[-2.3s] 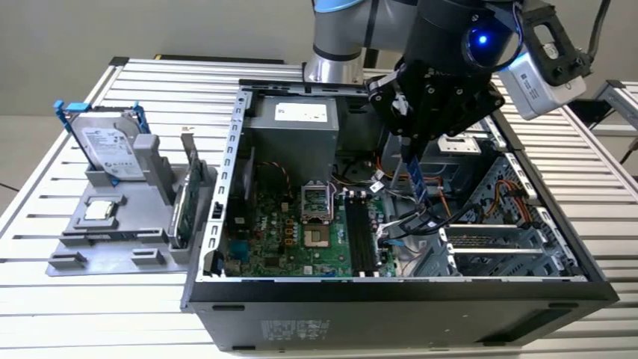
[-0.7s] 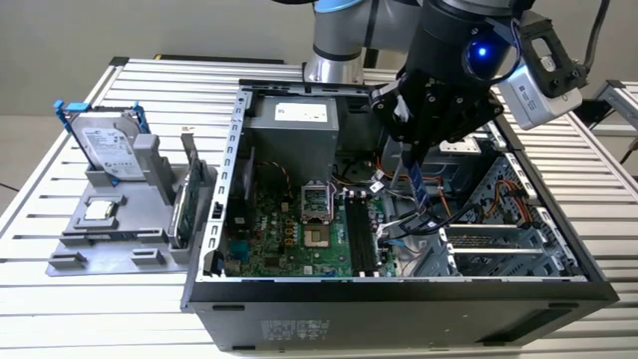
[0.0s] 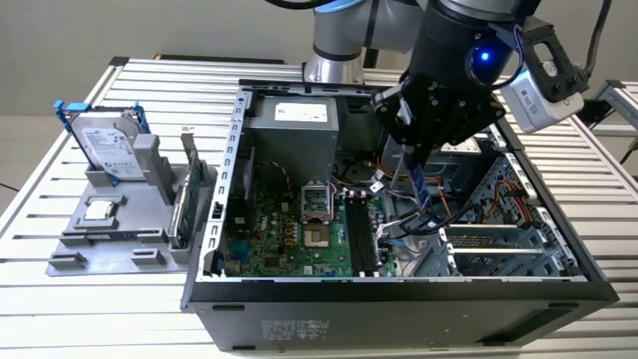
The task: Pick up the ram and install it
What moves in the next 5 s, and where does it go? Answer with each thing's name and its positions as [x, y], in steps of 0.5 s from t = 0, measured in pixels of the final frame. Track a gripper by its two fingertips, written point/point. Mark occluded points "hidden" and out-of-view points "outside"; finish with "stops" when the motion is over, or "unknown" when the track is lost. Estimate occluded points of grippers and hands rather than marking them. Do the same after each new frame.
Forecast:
RAM stick: [419, 186] [419, 188] [418, 190] [417, 192] [416, 195] [415, 196] [414, 198] [414, 199] stops
gripper: [414, 164]/[414, 164] [414, 165]/[414, 165] [413, 167]/[413, 167] [412, 170]/[412, 170] [411, 173]/[411, 173] [410, 175]/[410, 175] [409, 176]/[409, 176] [409, 177]/[409, 177] stops

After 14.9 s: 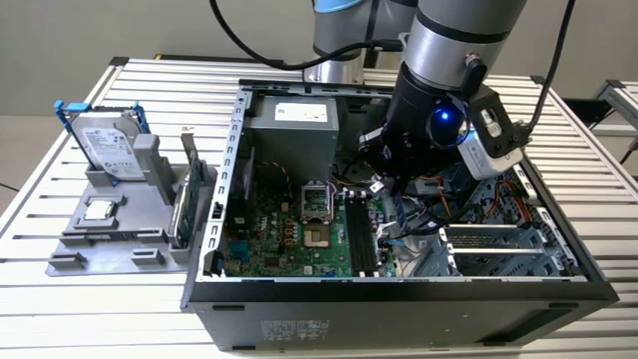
RAM stick: [399, 210] [398, 212] [398, 213] [397, 213] [396, 214] [396, 215] [395, 217] [395, 218] [393, 220] [390, 222] [389, 223]
gripper: [396, 191]/[396, 191] [395, 193]/[395, 193] [395, 193]/[395, 193] [395, 194]/[395, 194] [395, 194]/[395, 194] [395, 194]/[395, 194] [394, 195]/[394, 195] [393, 199]/[393, 199] [390, 202]/[390, 202] stops

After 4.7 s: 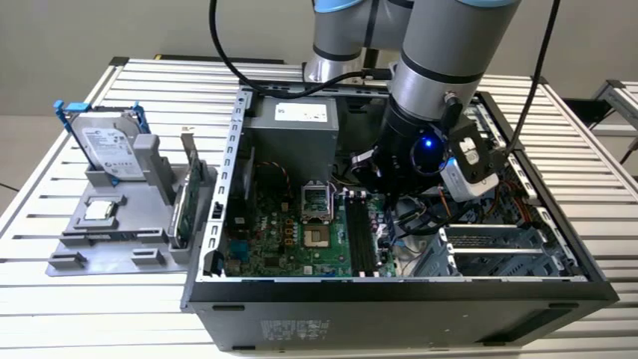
RAM stick: [389, 223] [389, 223] [387, 224] [385, 224] [383, 227] [381, 230] [380, 232] stops
gripper: [387, 206]/[387, 206] [387, 206]/[387, 206] [387, 206]/[387, 206] [383, 208]/[383, 208] [381, 211]/[381, 211] [380, 215]/[380, 215] [379, 218]/[379, 218] stops

